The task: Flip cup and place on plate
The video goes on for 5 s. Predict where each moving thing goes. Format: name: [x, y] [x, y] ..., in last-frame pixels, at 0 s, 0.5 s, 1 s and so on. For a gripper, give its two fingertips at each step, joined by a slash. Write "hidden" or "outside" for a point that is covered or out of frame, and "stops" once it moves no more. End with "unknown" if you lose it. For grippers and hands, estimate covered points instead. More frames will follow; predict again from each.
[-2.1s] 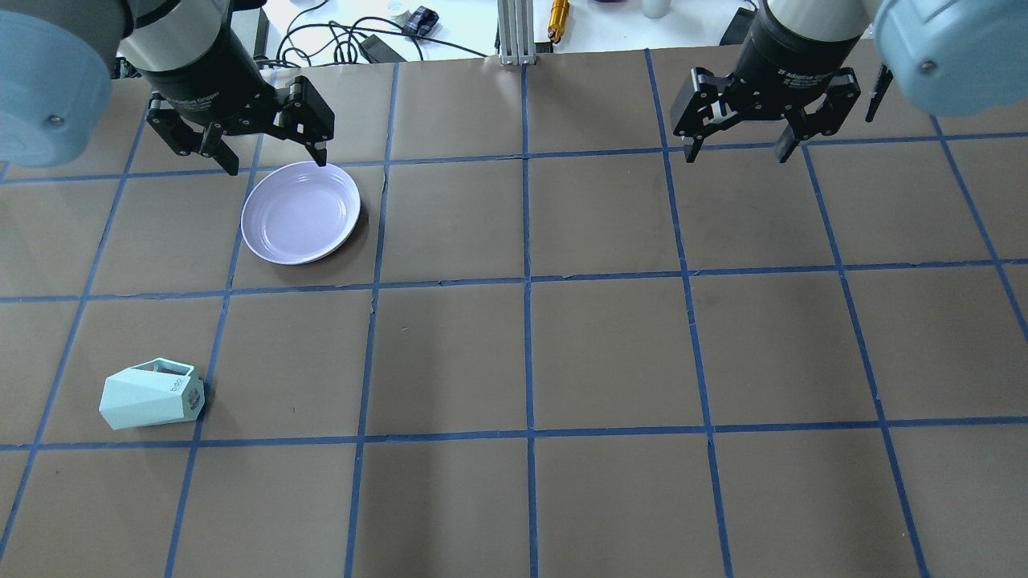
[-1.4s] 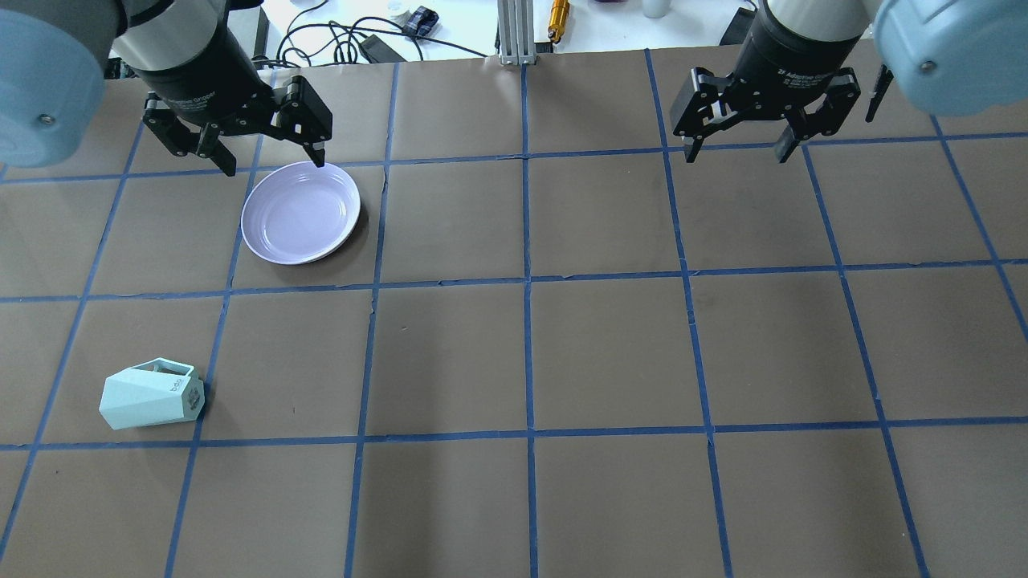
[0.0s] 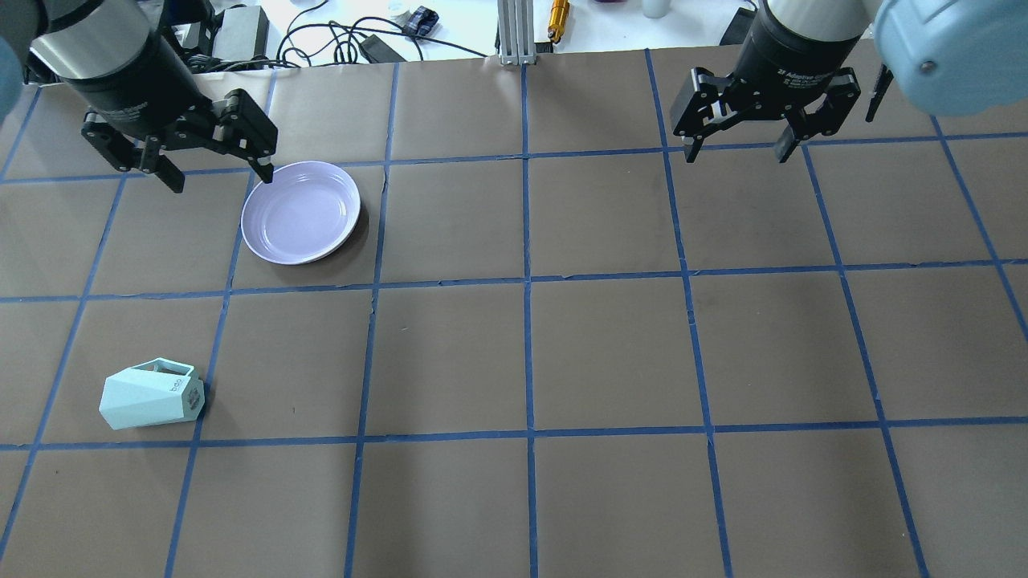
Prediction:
mint green faceted cup: [153, 395] [153, 395] [153, 395] [153, 395] [153, 395] [153, 395] [153, 395] [153, 395] [153, 395] [139, 383] [106, 354]
robot's left gripper: [188, 186]/[269, 178] [105, 221]/[184, 213] [34, 273]/[101, 264] [12, 327]/[63, 316] [27, 354]/[62, 340] [63, 372]/[84, 359] [92, 391]/[100, 378] [130, 400]/[124, 386] [149, 399]/[142, 393] [133, 390]/[132, 389] [94, 355]/[93, 354]

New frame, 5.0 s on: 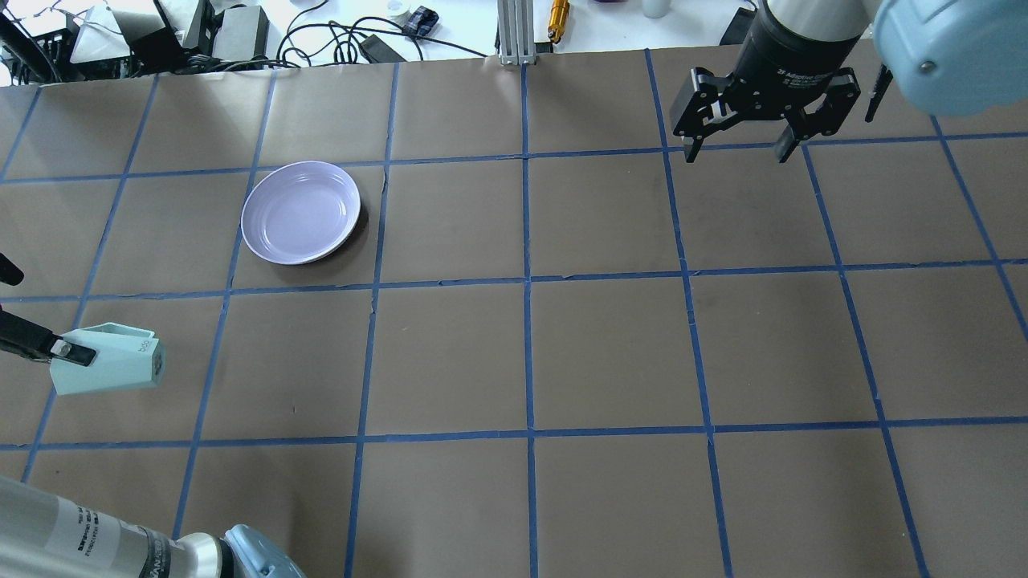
mint green faceted cup: [106, 360] [111, 289] [151, 236] [195, 218] [240, 200] [266, 196] [278, 202] [289, 207] stops
robot's left gripper: [96, 359]/[95, 358] [100, 289]/[100, 289] [155, 238]/[156, 237] [225, 204]/[227, 205] [261, 198]/[263, 199] [287, 201]/[289, 202] [300, 212]/[301, 212] [289, 202]/[310, 213] [254, 168]/[302, 192] [239, 155]/[303, 172] [249, 201]/[325, 211]

